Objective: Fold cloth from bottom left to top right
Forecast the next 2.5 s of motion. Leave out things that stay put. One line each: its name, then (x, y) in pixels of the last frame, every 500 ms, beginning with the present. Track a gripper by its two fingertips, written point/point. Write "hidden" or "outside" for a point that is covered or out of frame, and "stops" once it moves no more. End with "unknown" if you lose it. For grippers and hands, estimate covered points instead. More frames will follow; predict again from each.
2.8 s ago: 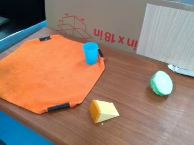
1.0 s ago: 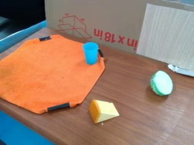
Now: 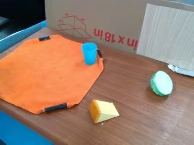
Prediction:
orange cloth: (47, 73) (50, 73) (61, 69) (72, 66) (81, 65) (84, 67)
black robot gripper: outside outside outside outside (90, 26)/(98, 26) (92, 40)/(106, 39)

